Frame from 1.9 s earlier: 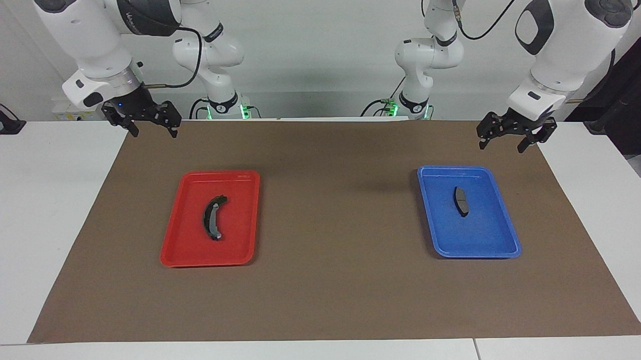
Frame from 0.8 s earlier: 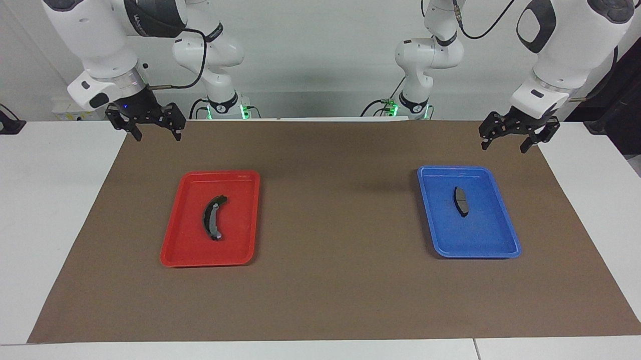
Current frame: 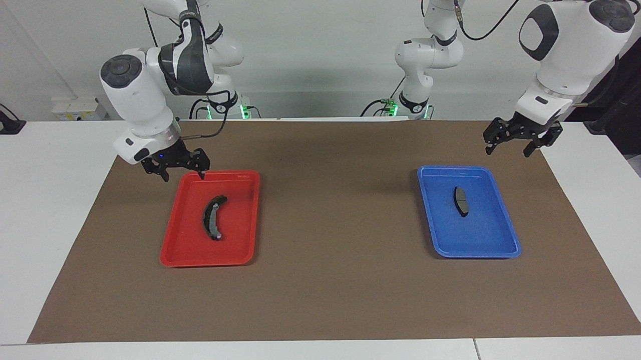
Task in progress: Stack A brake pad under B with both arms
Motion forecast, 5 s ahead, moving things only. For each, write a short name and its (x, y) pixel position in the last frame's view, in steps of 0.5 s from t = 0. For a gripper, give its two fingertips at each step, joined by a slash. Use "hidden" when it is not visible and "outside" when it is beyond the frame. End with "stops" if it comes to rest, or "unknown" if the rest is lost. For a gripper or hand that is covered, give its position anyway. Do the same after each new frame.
long curved brake shoe: (213, 217) (213, 217) (213, 217) (213, 217) (213, 217) (214, 217) (214, 217) (206, 218) (194, 212) (188, 210) (187, 210)
small dark brake pad: (461, 201) (461, 201) (461, 201) (461, 201) (462, 201) (467, 201) (465, 205) (389, 203) (347, 211) (328, 211) (324, 211)
robot's left gripper: (491, 150)/(526, 152) (473, 185)/(504, 185) (458, 198)/(484, 198) (451, 201)/(476, 202) (456, 202)/(468, 202) (460, 200)/(472, 200) (457, 203)/(469, 203) (382, 202)/(394, 202) (335, 214)/(347, 213) (320, 211)/(331, 211) (318, 211)/(329, 211)
robot's right gripper: (168, 178)/(201, 177) (189, 202)/(219, 200) (197, 214)/(223, 212) (202, 217)/(224, 215) (203, 218)/(221, 216) (205, 218)/(218, 216) (205, 218)/(218, 217) (198, 217)/(211, 216) (184, 208)/(198, 206) stops

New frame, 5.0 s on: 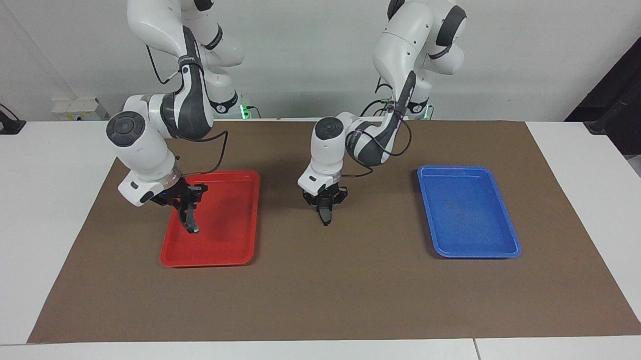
long curved brake shoe: (187, 210) (187, 210) (192, 208) (256, 200) (295, 198) (313, 203) (322, 207) (322, 210) stops
robot's left gripper: (318, 211)/(329, 211) (316, 213)/(332, 211) (326, 212)/(355, 207) (394, 196)/(427, 193) (474, 171)/(508, 171) (482, 164)/(516, 163) stops
robot's right gripper: (180, 208)/(194, 206) (179, 208)/(194, 207) (184, 206)/(198, 205) (249, 197)/(262, 196) (292, 196)/(305, 196) (312, 206)/(324, 205) (313, 207)/(325, 206) (314, 210)/(326, 209) (311, 212)/(323, 211) stops

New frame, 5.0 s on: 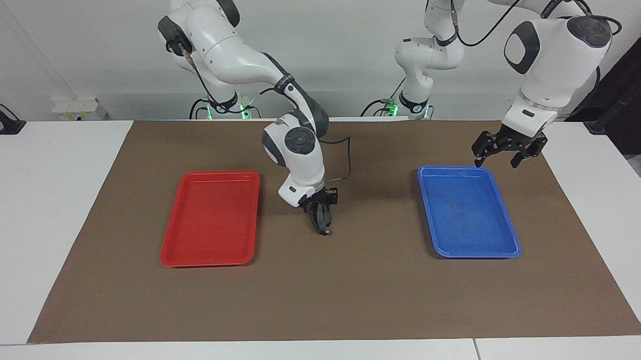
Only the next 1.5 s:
robot's right gripper: (308, 212)/(326, 210) (271, 199)/(302, 198) (186, 163)/(221, 162) (137, 129)/(173, 128)

